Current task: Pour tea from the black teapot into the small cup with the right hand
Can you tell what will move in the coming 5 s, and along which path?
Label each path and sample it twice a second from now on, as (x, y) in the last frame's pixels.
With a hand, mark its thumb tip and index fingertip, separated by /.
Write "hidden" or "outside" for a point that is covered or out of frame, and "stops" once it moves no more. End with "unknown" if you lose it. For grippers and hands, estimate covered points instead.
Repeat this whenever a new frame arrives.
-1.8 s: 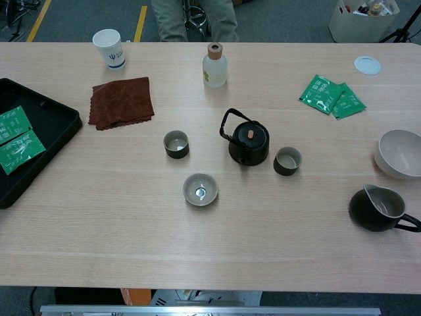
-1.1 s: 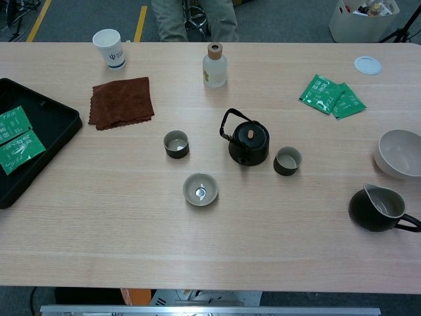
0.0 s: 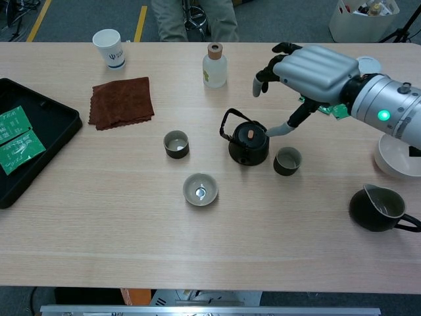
black teapot: (247, 140) (247, 140) (247, 140) (253, 136) (270, 130) (279, 126) (281, 126) (281, 126) (282, 127) (285, 128) (287, 128)
right robot hand: (266, 133)/(256, 95) (240, 142)/(232, 107) (224, 143)/(215, 105) (229, 135)/(222, 97) (250, 121)/(247, 83) (269, 123)/(264, 86) (260, 125)/(256, 92) (246, 128)/(245, 99) (249, 132)/(252, 109) (260, 130)/(264, 107) (277, 132)/(284, 111)

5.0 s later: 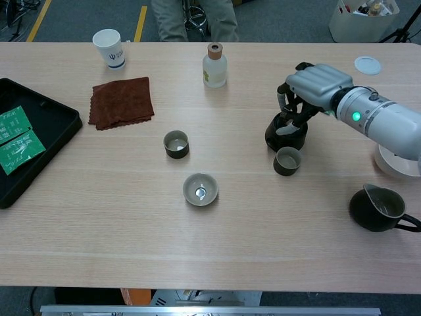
black teapot: (287, 128) (289, 132) (289, 132) (289, 132) (289, 132) (287, 129) (279, 122) (274, 116) (273, 113) (273, 112) (270, 109)
right robot hand: (277, 132)/(284, 111) (273, 135)/(282, 117) (285, 138)/(292, 118) (303, 140)/(304, 115) (309, 148)/(301, 117) (309, 142)/(290, 112) (295, 127)/(270, 97) (280, 115)/(262, 87) (278, 109)/(268, 87) (274, 105)/(267, 87) (266, 99)/(262, 86)

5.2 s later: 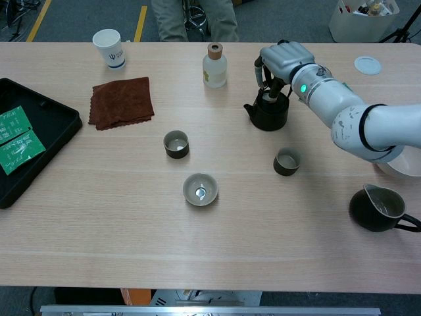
right robot hand: (263, 97)/(261, 86) (266, 97)/(267, 90) (266, 99)/(270, 91) (266, 101)/(271, 93) (266, 109)/(272, 94) (266, 107)/(274, 91) (262, 105)/(276, 91) (243, 92)/(277, 90) (252, 79)/(276, 89) (257, 75)/(275, 88) (258, 73)/(274, 86)

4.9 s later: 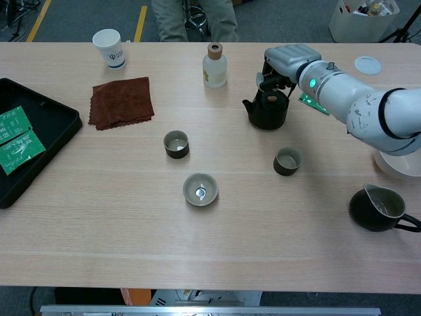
black teapot: (268, 105) (264, 105) (282, 109) (302, 120) (319, 125) (326, 126) (320, 125) (318, 128) (317, 124) (316, 122) (317, 119)
right robot hand: (259, 74)/(274, 86) (255, 72)/(270, 84) (272, 75)/(287, 88) (293, 88)/(307, 98) (311, 98)/(324, 105) (317, 107)/(330, 111) (307, 113)/(321, 114) (301, 121)/(316, 120) (300, 122)/(314, 120) stops

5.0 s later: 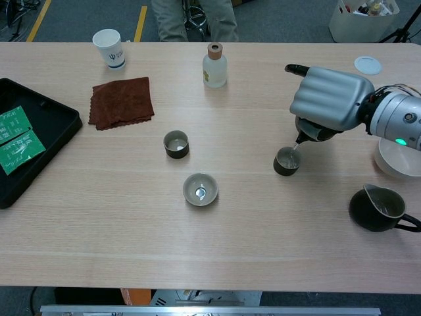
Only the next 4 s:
black teapot: (317, 119) (314, 125) (313, 115) (303, 107) (277, 106) (265, 108) (265, 111) stops
right robot hand: (300, 120)/(313, 117) (297, 124)/(312, 121) (298, 105)/(313, 104) (292, 90)/(307, 91) (271, 86)/(285, 88) (260, 87)/(273, 89) (257, 92)/(269, 93) (259, 90)/(258, 83) (272, 74)/(261, 53)

